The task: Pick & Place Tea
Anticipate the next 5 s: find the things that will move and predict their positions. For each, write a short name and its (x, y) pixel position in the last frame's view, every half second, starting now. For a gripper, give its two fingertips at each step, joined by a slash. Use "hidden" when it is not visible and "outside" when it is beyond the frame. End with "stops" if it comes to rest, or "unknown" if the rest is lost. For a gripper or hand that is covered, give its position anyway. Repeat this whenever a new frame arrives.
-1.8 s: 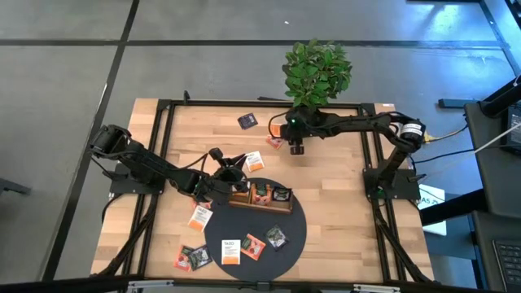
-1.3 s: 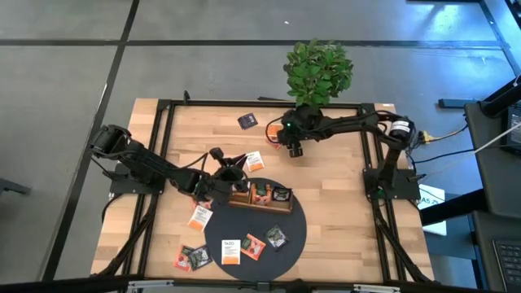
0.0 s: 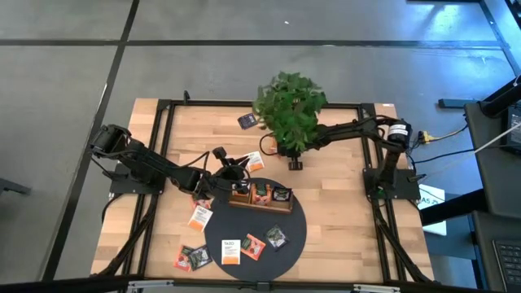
potted green plant: (292, 114) (305, 102) (308, 100) (309, 90) (316, 83) (323, 81) stops
white and orange tea bag: (278, 143) hidden (287, 139) hidden hidden (290, 149) (292, 153) (295, 156) stops
robot's left gripper: (249, 157)/(249, 158) (249, 157)/(249, 158) (249, 157)/(249, 158) (249, 157)/(249, 158) (249, 157)/(249, 158) (249, 157)/(249, 158) (249, 157)/(250, 159) (254, 164)/(254, 166) stops
robot's right gripper: (288, 156)/(288, 155) (290, 151)/(290, 151) (291, 149)/(291, 149) (292, 148)/(292, 148) (291, 146)/(291, 145) (292, 148)/(292, 148) (298, 153)/(298, 153) (304, 157)/(304, 155) (307, 158)/(310, 148) (301, 157)/(303, 148) (305, 165)/(307, 158)

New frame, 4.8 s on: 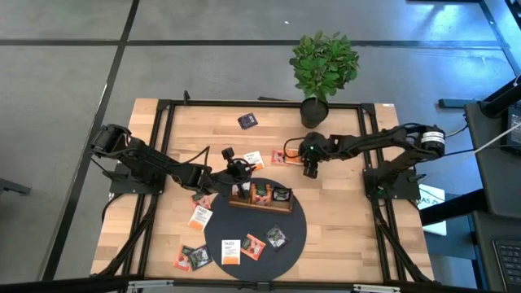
white and orange tea bag: (295, 156) (295, 156) (296, 155) (301, 158) (306, 162) (300, 160) (282, 182) (281, 180) (280, 177) (278, 175) (277, 163)
robot's left gripper: (256, 165)/(257, 166) (256, 165)/(257, 167) (256, 165)/(256, 167) (256, 165)/(257, 167) (257, 167)/(257, 169) (258, 166)/(259, 168) (264, 174)/(264, 176) (266, 178)/(266, 180) (264, 174)/(265, 185) (260, 159)/(263, 169) (262, 158)/(263, 167)
robot's right gripper: (302, 162)/(303, 154) (306, 164)/(307, 161) (306, 163)/(307, 162) (311, 167)/(311, 167) (314, 169)/(314, 169) (307, 162)/(307, 162) (292, 185)/(292, 185) (285, 198)/(285, 198) (288, 197)/(288, 197) (286, 180)/(286, 180) (284, 162)/(284, 162)

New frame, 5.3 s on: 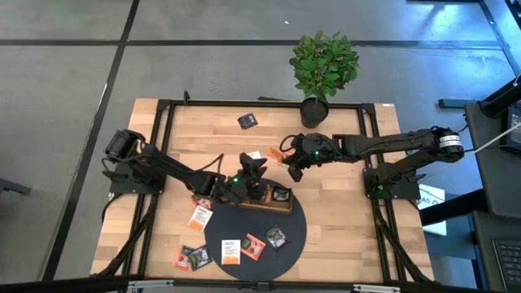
white and orange tea bag: (276, 155) (274, 159) (271, 162) (269, 167) (266, 176) (268, 181) stops
robot's left gripper: (267, 159)/(267, 167) (273, 162)/(272, 168) (272, 163)/(271, 167) (271, 165)/(271, 166) (265, 173)/(265, 174) (268, 177)/(268, 177) stops
robot's right gripper: (283, 162)/(283, 162) (279, 165)/(279, 165) (277, 170)/(277, 170) (277, 171)/(277, 170) (277, 169)/(277, 160) (278, 184)/(275, 173) (273, 182)/(273, 172) (273, 177)/(273, 177) (273, 175)/(273, 175) (270, 178)/(270, 178) (269, 179)/(269, 179)

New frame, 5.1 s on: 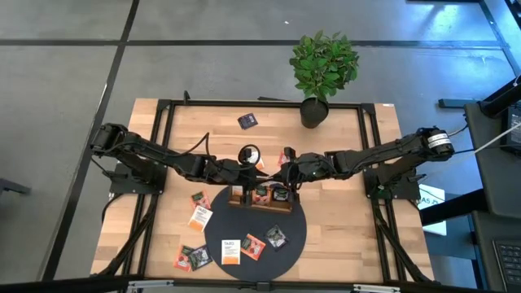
white and orange tea bag: (268, 181) (268, 181) (263, 176) (243, 183) (243, 185) (243, 187) (243, 190) stops
robot's left gripper: (269, 176)/(269, 180) (269, 176)/(269, 176) (261, 172)/(261, 172) (238, 177)/(238, 177) (244, 184)/(244, 184) (244, 182)/(244, 182) (244, 180)/(245, 182) (244, 172)/(246, 178) (245, 150)/(247, 154) (244, 121)/(247, 125) (246, 125)/(249, 129)
robot's right gripper: (269, 179)/(269, 179) (269, 181)/(269, 180) (275, 177)/(275, 167) (277, 180)/(277, 169) stops

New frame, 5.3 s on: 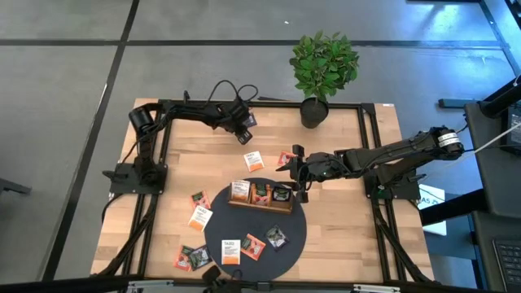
dark purple tea bag: (247, 121) hidden hidden (224, 146) (228, 146) (225, 148) hidden hidden hidden hidden hidden
robot's left gripper: (242, 128)/(245, 131) (233, 136)/(236, 140) (224, 153)/(227, 157) (209, 170)/(212, 174) (219, 150)/(222, 154) (220, 149)/(223, 152) (215, 171)/(218, 174) (202, 179)/(205, 182) (200, 175)/(203, 178) (193, 177)/(197, 180) (192, 178)/(197, 181)

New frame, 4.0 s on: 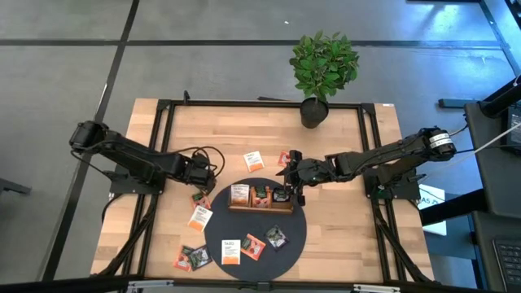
dark purple tea bag: hidden hidden hidden hidden hidden hidden (232, 179) (247, 204) (248, 214) stops
robot's left gripper: (200, 175)/(203, 178) (193, 177)/(197, 180) (192, 178)/(197, 181) (193, 185)/(197, 187) (194, 185)/(197, 187) (194, 178)/(194, 178) (233, 169)/(233, 169) (253, 198)/(253, 198) (251, 204)/(251, 204) stops
robot's right gripper: (276, 187)/(276, 176) (277, 187)/(276, 176) (277, 187)/(276, 176) (277, 187)/(277, 176) (277, 187)/(277, 176) (277, 187)/(277, 176) (272, 186)/(272, 175) (263, 201)/(259, 189) (257, 209)/(251, 197) (254, 216)/(247, 205) (250, 209)/(250, 208)

